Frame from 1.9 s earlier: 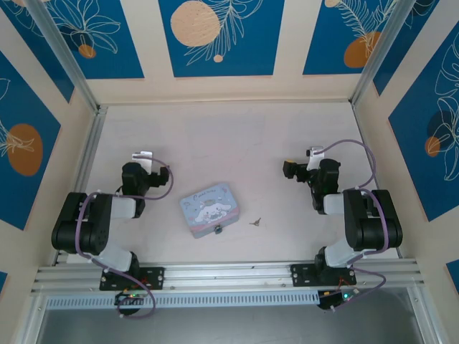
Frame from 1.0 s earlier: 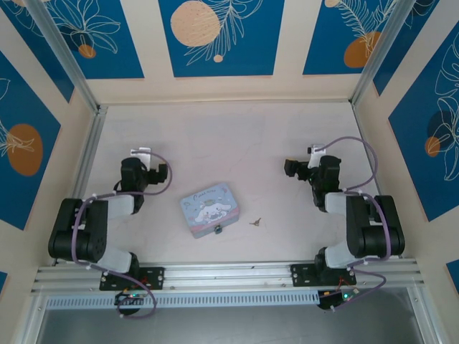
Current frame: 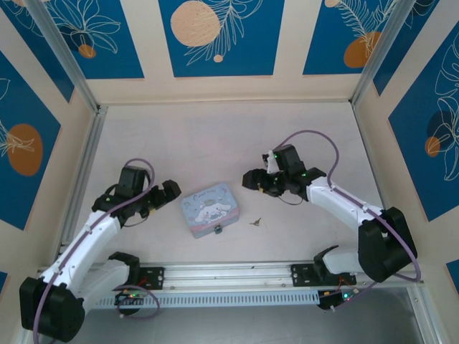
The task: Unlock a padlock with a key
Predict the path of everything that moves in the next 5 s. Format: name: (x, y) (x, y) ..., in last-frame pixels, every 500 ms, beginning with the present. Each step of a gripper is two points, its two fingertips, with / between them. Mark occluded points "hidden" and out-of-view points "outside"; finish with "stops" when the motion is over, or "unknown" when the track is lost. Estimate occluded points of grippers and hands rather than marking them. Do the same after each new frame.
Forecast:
light blue cartoon tin box: (209, 210) (209, 210) (217, 199) (223, 182) (228, 174) stops
small metal padlock: (218, 229) (218, 229) (223, 219) (225, 202) (229, 193) stops
small keys on a ring: (256, 222) (256, 222) (256, 222) (256, 222) (256, 222) (256, 222) (256, 222) (256, 222) (256, 223) (260, 227) (262, 229)
robot's left gripper: (155, 201)/(175, 188) (173, 216)/(192, 202) (192, 199)/(211, 187) (204, 172)/(224, 163) (207, 168)/(227, 160) (191, 168)/(212, 160) (184, 202)/(206, 194) (188, 197)/(209, 189) stops
robot's right gripper: (247, 180)/(261, 185) (233, 202)/(246, 205) (238, 194)/(246, 196) (247, 175)/(253, 178) (243, 170)/(257, 178) (255, 164)/(270, 174) (262, 209)/(270, 211) (253, 212)/(262, 212) (251, 215)/(259, 214) (251, 224)/(263, 223) (263, 216)/(273, 219)

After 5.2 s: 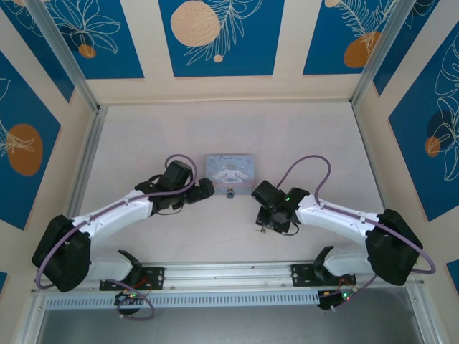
small keys on a ring: (262, 229) (262, 229) (262, 229) hidden hidden hidden (233, 166) stops
robot's left gripper: (188, 195)/(210, 187) (192, 194)/(213, 186) (193, 194)/(214, 187) (194, 191)/(216, 183) (207, 188)/(225, 176) (220, 179)/(226, 158) (228, 171)/(230, 154) (234, 166)/(234, 153) (233, 163)/(233, 154) (232, 163)/(232, 155) (231, 165)/(231, 157)
robot's right gripper: (265, 218)/(274, 222) (263, 224)/(273, 229) (264, 226)/(270, 228) (264, 221)/(264, 222) (264, 199)/(264, 199) (249, 168)/(249, 169) (238, 161)/(239, 161) (235, 160)/(235, 160) (236, 161)/(236, 162) stops

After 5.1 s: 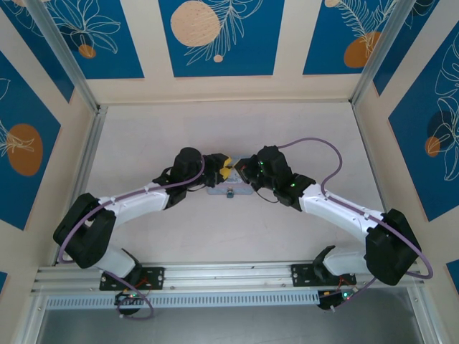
small keys on a ring: (232, 168) (233, 167) (232, 167) (233, 163) (238, 154) (239, 151) (238, 150) (236, 150) (234, 158) (232, 166) (231, 167)
robot's left gripper: (231, 164)/(231, 157) (231, 162)/(231, 160) (231, 162)/(231, 162) (231, 153)/(231, 153) (236, 145)/(236, 145) (235, 139)/(235, 139) (234, 138)/(234, 138) (234, 138)/(234, 138) (210, 153)/(223, 140) (213, 166)/(221, 154) (221, 169)/(229, 158)
robot's right gripper: (240, 163)/(240, 163) (240, 163)/(241, 163) (241, 163)/(242, 163) (263, 161)/(268, 171) (250, 147)/(252, 153) (243, 141)/(243, 146) (240, 143)/(241, 147) (240, 146)/(240, 146) (244, 155)/(244, 155) (238, 169)/(238, 169) (237, 166)/(237, 166)

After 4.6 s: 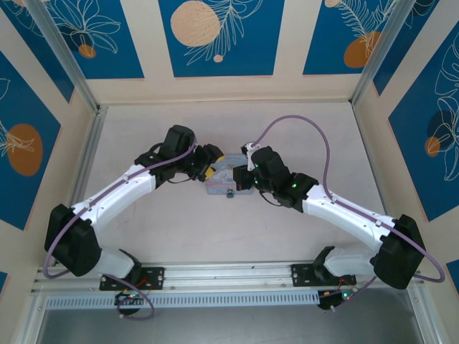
small keys on a ring: (232, 168) (230, 167) (230, 167) (229, 168) (226, 161) (223, 146) (232, 140) (230, 139) stops
robot's left gripper: (214, 167)/(222, 155) (222, 169)/(229, 158) (226, 166)/(229, 161) (229, 164)/(229, 164) (227, 156)/(227, 156) (216, 133)/(216, 133) (228, 127)/(228, 127) (226, 127)/(226, 127) stops
robot's right gripper: (239, 167)/(239, 167) (237, 166)/(237, 166) (236, 167)/(236, 167) (235, 168)/(235, 168) (256, 145)/(271, 150) (248, 141)/(260, 152) (242, 130)/(245, 137) (241, 126)/(241, 132) (237, 127)/(237, 131) (231, 128)/(231, 132) (229, 130)/(229, 132)

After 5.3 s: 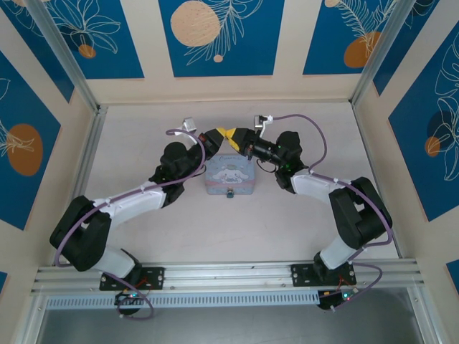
small keys on a ring: (226, 138) (226, 138) (225, 139) (225, 139) (224, 140) (232, 146) (245, 155) (247, 168) (247, 171) stops
robot's left gripper: (222, 128)/(222, 128) (222, 128)/(222, 128) (222, 127)/(222, 127) (222, 128)/(222, 128) (221, 130)/(221, 130) (213, 138)/(218, 132) (182, 168)/(202, 160) (199, 195)/(218, 197) (215, 199)/(233, 204) (225, 193)/(241, 198) (232, 187)/(247, 191)
robot's right gripper: (229, 129)/(229, 131) (228, 129)/(228, 131) (228, 129)/(228, 132) (228, 132)/(228, 133) (229, 134)/(229, 134) (230, 137)/(230, 137) (251, 154)/(251, 154) (252, 169)/(252, 169) stops

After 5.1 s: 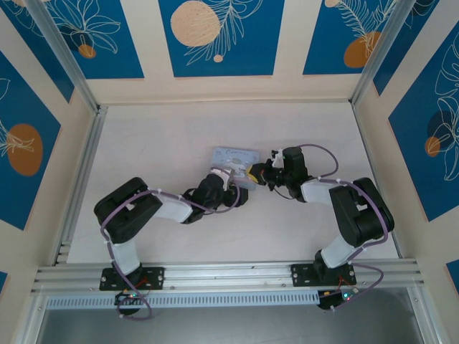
small keys on a ring: (245, 171) (246, 170) (245, 169) (245, 169) (247, 167) (251, 163) (256, 186) (253, 195) (248, 189) (246, 186) (243, 184)
robot's left gripper: (233, 186)/(248, 189) (235, 185)/(250, 187) (239, 184)/(250, 183) (241, 185)/(248, 183) (240, 186)/(243, 185) (239, 187)/(239, 187) (237, 184)/(237, 184) (239, 180)/(239, 180) (238, 178)/(238, 178) stops
robot's right gripper: (249, 170)/(250, 170) (250, 169)/(250, 169) (250, 168)/(250, 168) (250, 168)/(250, 168) (250, 168)/(250, 168) (255, 160)/(255, 160) (262, 189)/(262, 189) (257, 194)/(257, 195) (254, 185)/(254, 185) (249, 186)/(249, 186) (249, 182)/(249, 182)

